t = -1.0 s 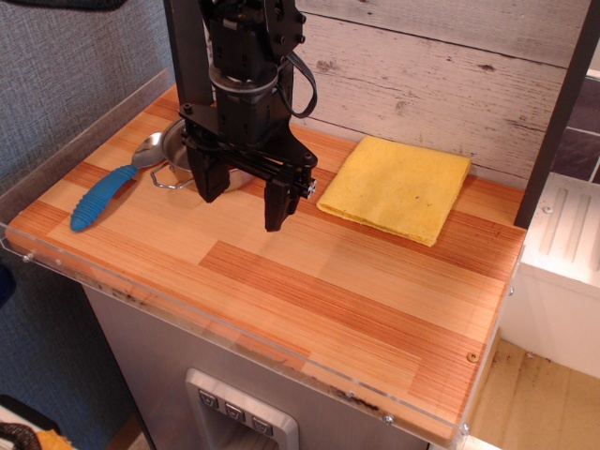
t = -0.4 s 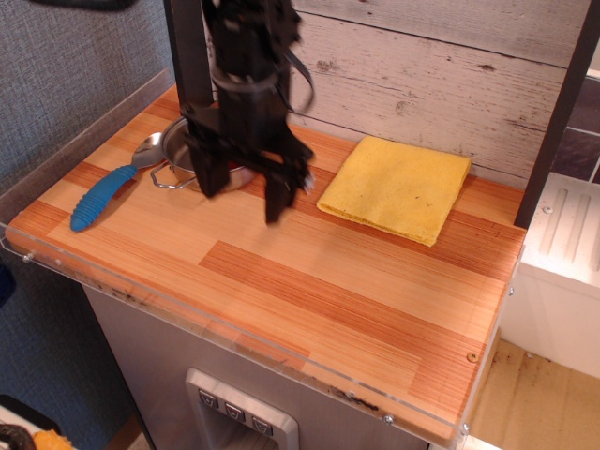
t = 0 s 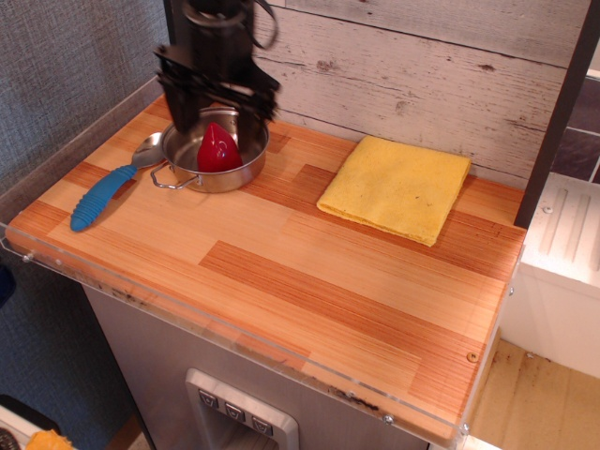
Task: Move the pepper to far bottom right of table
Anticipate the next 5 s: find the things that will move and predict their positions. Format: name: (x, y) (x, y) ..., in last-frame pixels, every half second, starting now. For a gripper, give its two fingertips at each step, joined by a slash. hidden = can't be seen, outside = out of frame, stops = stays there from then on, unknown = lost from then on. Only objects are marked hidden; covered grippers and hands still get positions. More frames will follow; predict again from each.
red pepper: (219, 151) (219, 151) (218, 151) (213, 150) (214, 148) (214, 148) (214, 148) (214, 148) (220, 149) (216, 126) (263, 123)
black robot gripper: (184, 131)/(245, 149) (167, 132)/(225, 149) (174, 157)/(231, 172) (189, 150)/(225, 161) (217, 112)/(230, 114) (194, 123)/(229, 129) (160, 131)/(221, 140) (178, 136)/(237, 145) (197, 149)/(247, 156) (191, 126)/(242, 134) (235, 122)/(291, 131)

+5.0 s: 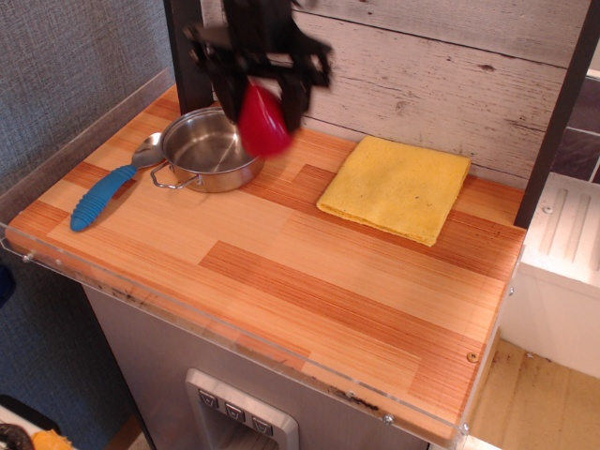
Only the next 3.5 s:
red pepper: (263, 123) (338, 225) (407, 311) (382, 324) stops
black robot gripper: (235, 122)/(291, 131) (309, 217)/(368, 240) (381, 296)/(440, 330) (352, 298)/(412, 331) (329, 236)/(406, 270) (279, 215)/(352, 244) (230, 193)/(297, 217) (230, 193)/(297, 217)

